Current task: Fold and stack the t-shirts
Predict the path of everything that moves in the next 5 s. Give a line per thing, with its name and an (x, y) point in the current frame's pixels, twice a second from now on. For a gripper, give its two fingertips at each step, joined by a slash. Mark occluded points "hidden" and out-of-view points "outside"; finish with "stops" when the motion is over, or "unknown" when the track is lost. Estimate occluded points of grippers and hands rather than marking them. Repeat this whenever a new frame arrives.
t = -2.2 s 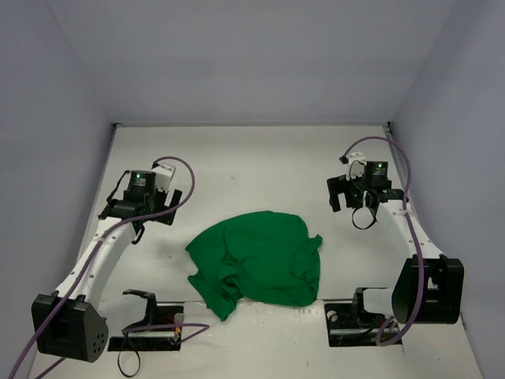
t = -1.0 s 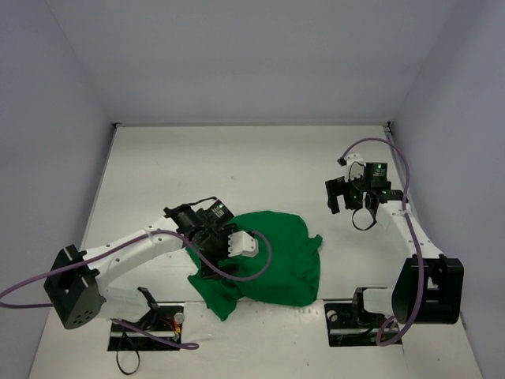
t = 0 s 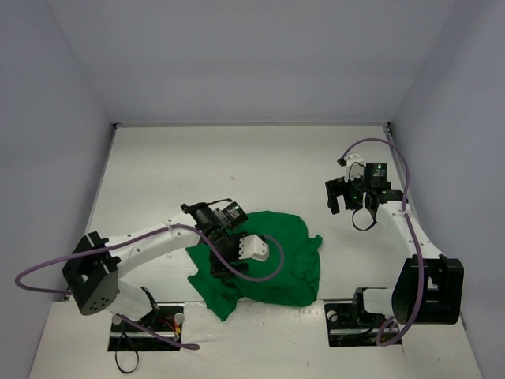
green t-shirt: (256, 261) (254, 259) (242, 240) (226, 211) (215, 191) stops
robot's left gripper: (227, 263)/(226, 278) (217, 274)/(217, 274) (203, 198)/(203, 198) (194, 155)/(194, 155) (186, 127)/(195, 151) (233, 220)/(229, 236) (243, 222)/(237, 233) (236, 229)/(232, 234) (240, 224)/(240, 224) (248, 223)/(245, 241) (205, 187)/(209, 197)
robot's right gripper: (329, 205)/(352, 196) (329, 205)/(352, 197) (326, 202)/(349, 192) (325, 202)/(348, 191) (322, 203)/(343, 192) (319, 205)/(340, 194) stops

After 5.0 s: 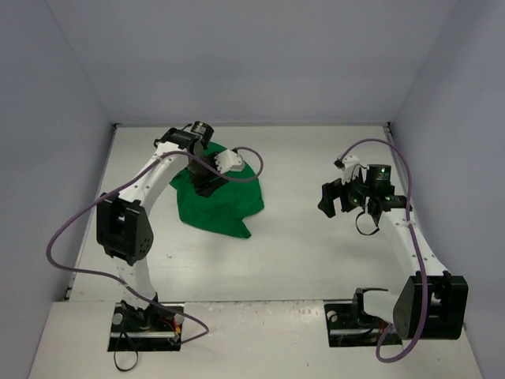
green t-shirt: (214, 188) (214, 188) (214, 188) (214, 188) (214, 188) (214, 188) (214, 187) (213, 183) (205, 168) (197, 164) (196, 162)
robot's left gripper: (206, 185)/(209, 196) (174, 206)/(176, 218) (208, 194)/(208, 207) (222, 211)/(225, 219) (220, 203)/(224, 210) (219, 211)/(222, 219) (221, 219)/(223, 223) (229, 203)/(229, 203) (200, 117)/(200, 117) (180, 80)/(180, 80) (174, 70)/(174, 70)
robot's right gripper: (318, 206)/(339, 195) (318, 206)/(339, 195) (318, 207)/(338, 197) (318, 207)/(338, 197) (318, 207)/(338, 197) (318, 207)/(338, 197) (318, 207)/(338, 197) (319, 205)/(339, 190) (297, 190)/(315, 168) (234, 202)/(254, 195) (186, 217)/(206, 209)

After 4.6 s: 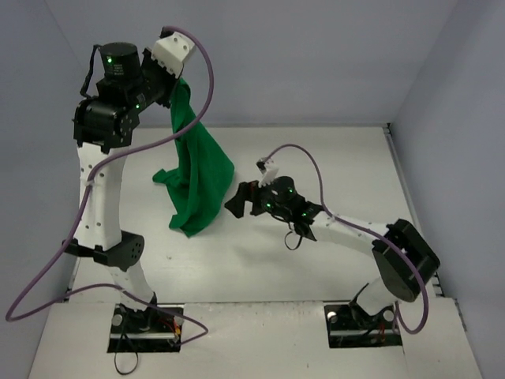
green t-shirt: (196, 164) (195, 161) (194, 158) (194, 158) (195, 158) (195, 159) (195, 159) (198, 166) (206, 170) (222, 145) (245, 124)
robot's left gripper: (179, 78)/(179, 78) (174, 69)/(174, 69) (172, 65)/(172, 65) (174, 69)/(174, 69) (175, 69)/(175, 69) (175, 69)/(175, 69) (173, 68)/(173, 68) (157, 79)/(157, 79) (122, 78)/(122, 78) (88, 56)/(88, 56) (115, 49)/(115, 49)
robot's right gripper: (225, 205)/(245, 198) (187, 219)/(208, 211) (180, 222)/(200, 217) (167, 241)/(185, 233) (156, 225)/(176, 219) (158, 218)/(177, 214) (170, 219)/(171, 219) (202, 218)/(202, 218) (293, 162)/(293, 162) (345, 119)/(345, 119) (355, 90)/(355, 90)

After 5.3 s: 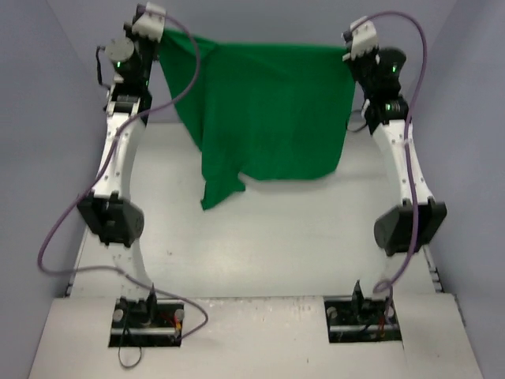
green t-shirt: (259, 111) (251, 66) (272, 106) (290, 141) (291, 142) (290, 142) (279, 146) (263, 157) stops
robot's left gripper: (145, 26)/(145, 26) outside (106, 41)/(106, 41) (168, 102)/(179, 110) (285, 158)/(286, 159) (305, 164)/(305, 164) (270, 168)/(270, 168) (217, 199)/(223, 200) (252, 205)/(254, 217) (245, 221)/(244, 231) (242, 213)/(241, 224)
robot's right gripper: (357, 52)/(357, 52) (361, 8)/(361, 8) (347, 57)/(347, 57) (337, 102)/(337, 102) (360, 94)/(360, 94) (359, 98)/(359, 98) (349, 102)/(349, 102) (324, 112)/(324, 112) (320, 120)/(320, 120) stops

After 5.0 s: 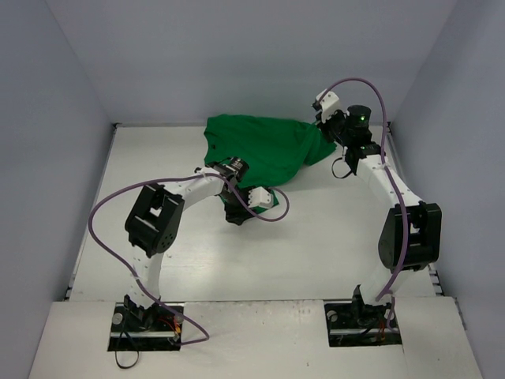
green t-shirt: (263, 157) (263, 157) (264, 156) (264, 137) (248, 91) (232, 58) (237, 117) (240, 150) (243, 176) (245, 188) (247, 195)
robot's left gripper: (241, 213)/(241, 224) (238, 218)/(238, 218) (206, 182)/(206, 182) (191, 77)/(191, 77) (161, 13)/(161, 13) (116, 3)/(116, 3) (158, 94)/(158, 94) (179, 166)/(179, 166) (201, 236)/(201, 236) (201, 248)/(200, 269) (185, 200)/(192, 212)
robot's right gripper: (319, 121)/(319, 121) (319, 129)/(319, 129) (334, 120)/(334, 120) (339, 57)/(339, 57) (332, 22)/(332, 22) (338, 11)/(338, 11) (312, 92)/(312, 92) (329, 121)/(329, 121) (321, 180)/(321, 180) (329, 207)/(327, 181) (325, 173)/(325, 173)

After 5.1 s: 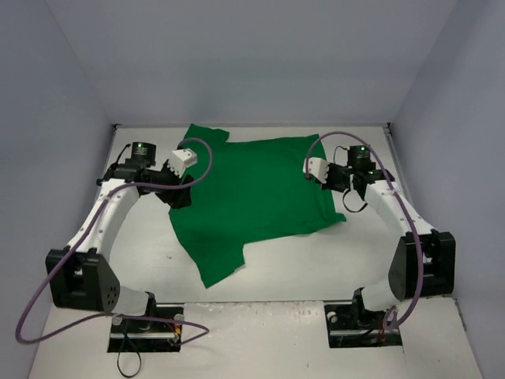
robot's left gripper: (183, 196)/(191, 203) (176, 202)/(187, 204) (173, 210)/(184, 211) (164, 206)/(176, 207) (165, 202)/(177, 203) (170, 206)/(181, 208) (158, 209)/(171, 211) (182, 187)/(200, 200) (199, 257)/(193, 277) (212, 276)/(200, 288) (210, 278)/(199, 288)
robot's right gripper: (322, 180)/(322, 180) (319, 214)/(319, 214) (316, 215)/(316, 213) (330, 207)/(330, 207) (335, 203)/(335, 203) (334, 205)/(334, 205) (344, 212)/(344, 212) (332, 195)/(338, 188) (336, 243)/(336, 236) (337, 240)/(336, 231) (336, 238)/(333, 228)

